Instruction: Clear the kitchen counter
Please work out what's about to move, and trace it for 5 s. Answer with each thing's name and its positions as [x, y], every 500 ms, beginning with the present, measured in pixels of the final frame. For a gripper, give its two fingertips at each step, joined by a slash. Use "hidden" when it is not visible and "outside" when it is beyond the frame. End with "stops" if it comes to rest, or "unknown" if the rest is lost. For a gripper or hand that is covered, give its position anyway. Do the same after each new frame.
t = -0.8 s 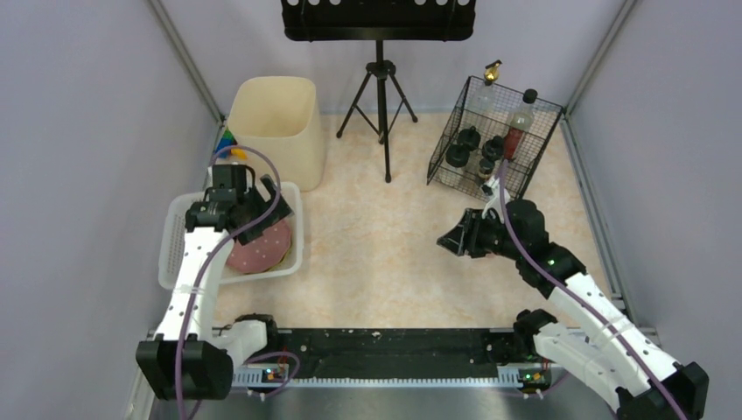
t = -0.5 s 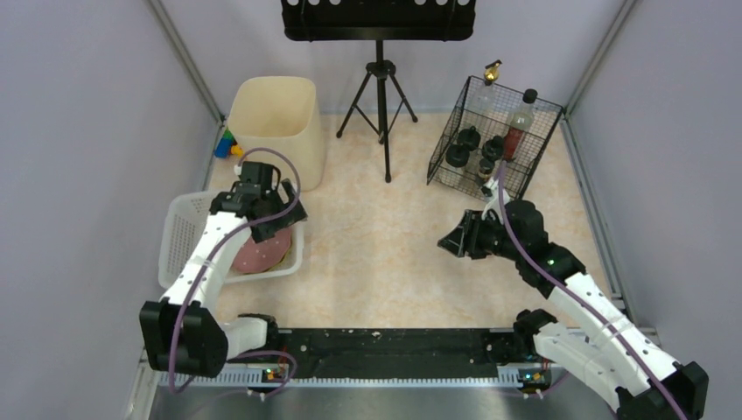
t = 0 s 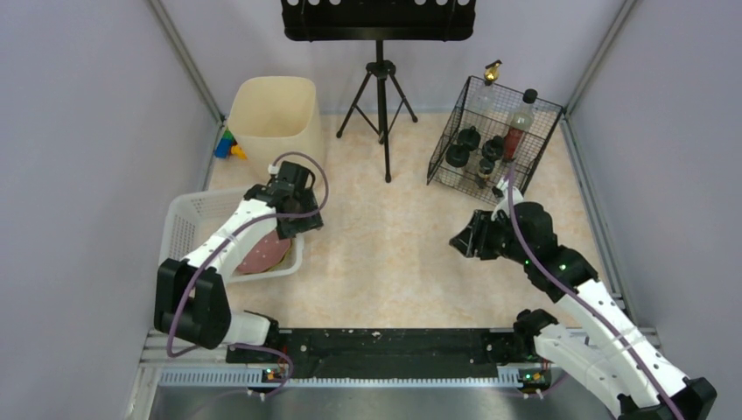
white plastic basket: [233, 236] [236, 236] [271, 236] [324, 236] [366, 246] [385, 255] [392, 259] stops
pink dotted plate: [259, 244] [262, 245] [294, 247] [342, 247] [381, 257] [397, 267] [402, 270] stops
pink mug: [493, 242] [493, 242] [493, 242] [493, 242] [493, 242] [493, 242] [493, 239] [494, 213] [433, 196] [383, 205] [362, 231]
robot's left gripper: [295, 235]/[317, 228] [304, 234]/[309, 233] [336, 243]/[341, 244] [392, 258]/[398, 259] [424, 284]/[429, 288] [436, 299]/[446, 307] [444, 289]/[467, 308] [403, 248]/[435, 270] [336, 241]/[371, 252] [313, 248]/[346, 256] [309, 249]/[341, 256]
robot's right gripper: [451, 240]/[464, 240] [464, 240]/[479, 241] [477, 231]/[494, 234] [477, 227]/[493, 230] [476, 225]/[488, 227] [478, 231]/[482, 231] [483, 231]/[484, 231] [487, 203]/[489, 204] [422, 187]/[423, 187] [368, 201]/[369, 201] [348, 231]/[349, 230]

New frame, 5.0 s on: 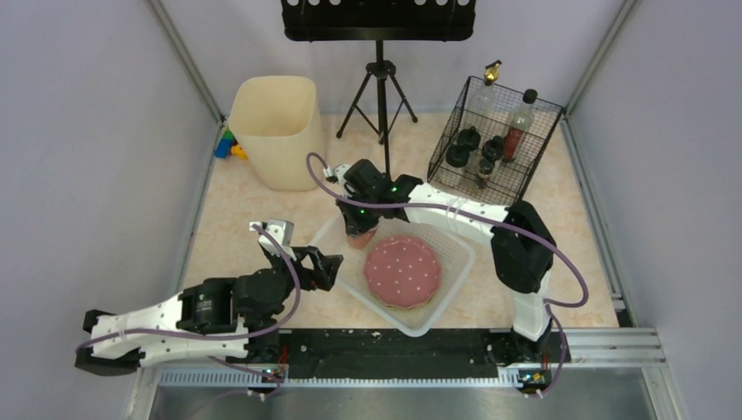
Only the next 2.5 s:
robot's left gripper: [309, 249]/[341, 255] [310, 250]/[342, 257] [308, 250]/[340, 258] [310, 243]/[344, 252] [303, 225]/[338, 234] [297, 219]/[332, 228]
robot's right gripper: [348, 232]/[349, 231] [335, 244]/[341, 238] [330, 245]/[349, 230] [353, 221]/[384, 202] [426, 202]/[465, 189] [471, 187]/[515, 187]

